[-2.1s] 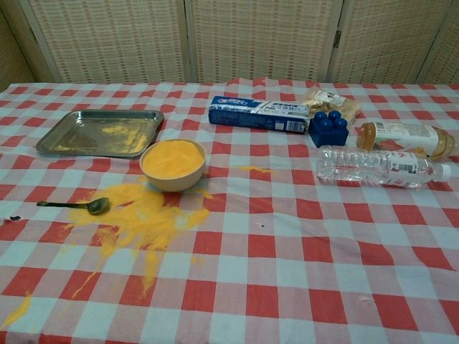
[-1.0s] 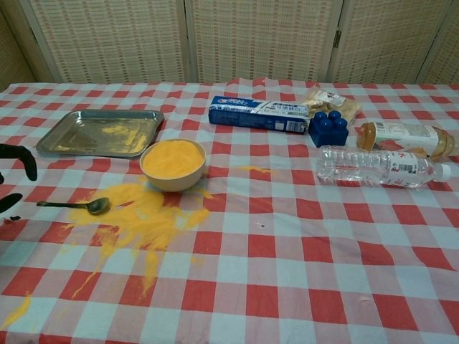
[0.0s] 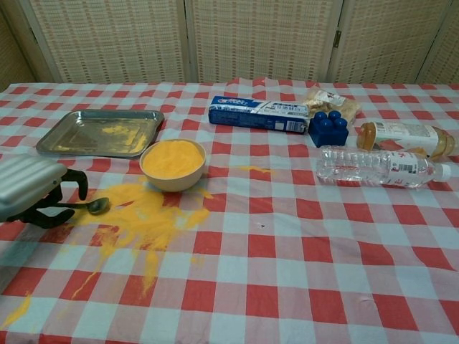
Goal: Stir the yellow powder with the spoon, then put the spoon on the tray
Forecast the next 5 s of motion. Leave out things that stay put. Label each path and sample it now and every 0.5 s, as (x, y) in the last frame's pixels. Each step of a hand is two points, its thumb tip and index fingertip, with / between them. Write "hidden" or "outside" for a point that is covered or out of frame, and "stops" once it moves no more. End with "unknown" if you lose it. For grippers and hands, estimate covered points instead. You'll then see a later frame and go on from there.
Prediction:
dark metal spoon: (77, 206) (76, 208) (74, 208) (71, 209) (70, 208) (67, 199) (74, 166) (120, 150) (141, 157) (146, 163) (148, 164)
five-fingered robot hand: (72, 211)/(82, 198) (74, 211)/(77, 204) (73, 211)/(77, 203) (71, 211)/(73, 205) (70, 210)/(70, 205) (66, 200)/(65, 195) (73, 168)/(72, 163) (115, 151)/(115, 146) (136, 157)/(137, 152) (138, 146)/(143, 149) (119, 147)/(127, 151)

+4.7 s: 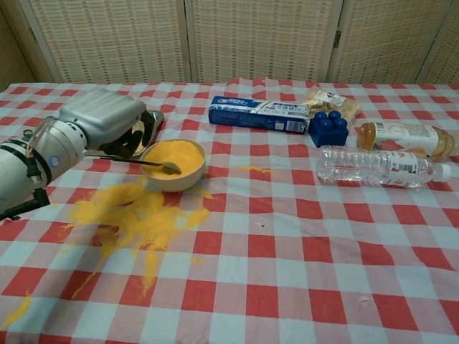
dark metal spoon: (148, 164) (148, 164) (149, 168) (157, 175) (163, 177) (163, 177) (163, 177) (163, 177) (162, 177) (160, 176) (158, 175)
five-fingered robot hand: (139, 135)/(146, 145) (106, 155)/(115, 155) (94, 178)/(106, 175) (111, 199)/(124, 194) (121, 198)/(134, 183) (126, 204)/(136, 182) (138, 207)/(147, 185) (149, 208)/(159, 186) (149, 201)/(158, 179) (142, 198)/(150, 177) (131, 197)/(138, 179)

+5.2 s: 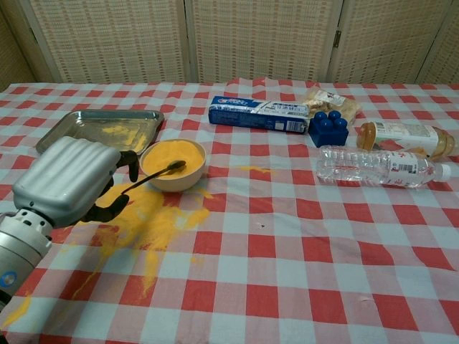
dark metal spoon: (157, 175) (156, 176) (158, 175) (158, 173) (159, 167) (162, 153) (161, 134) (160, 133) (159, 143) (158, 141) (161, 136)
five-fingered robot hand: (126, 197)/(133, 180) (125, 198)/(130, 185) (130, 195)/(133, 183) (128, 183)/(131, 178) (130, 167)/(131, 162) (136, 143)/(137, 137) (135, 119)/(137, 113) (137, 118)/(139, 113) (137, 130)/(139, 125) (133, 125)/(135, 120) (138, 119)/(140, 114)

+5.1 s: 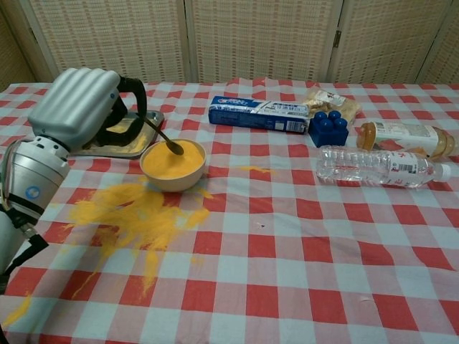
dark metal spoon: (163, 136) (160, 144) (147, 147) (161, 145) (156, 154) (160, 152) (159, 140) (152, 131) (140, 143) (143, 147) (150, 144)
five-fingered robot hand: (141, 120)/(142, 115) (136, 133)/(138, 128) (121, 129)/(123, 124) (133, 126)/(135, 120) (128, 135)/(130, 130) (132, 127)/(133, 122) (131, 116)/(133, 110) (123, 112)/(124, 107) (107, 123)/(108, 118) (115, 126)/(117, 121) (124, 119)/(125, 114)

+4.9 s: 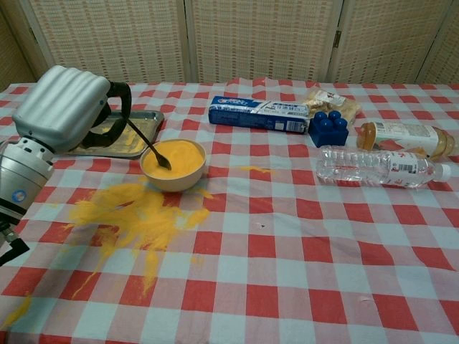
dark metal spoon: (150, 146) (150, 135) (152, 141) (143, 139) (153, 140) (153, 149) (151, 139) (151, 116) (125, 100) (113, 124) (115, 141)
five-fingered robot hand: (124, 120)/(125, 115) (124, 115)/(125, 110) (123, 123)/(125, 118) (111, 119)/(113, 114) (124, 123)/(127, 117) (125, 131)/(127, 126) (119, 120)/(121, 114) (118, 97)/(120, 92) (94, 84)/(96, 79) (84, 108)/(86, 95) (95, 106)/(99, 64)

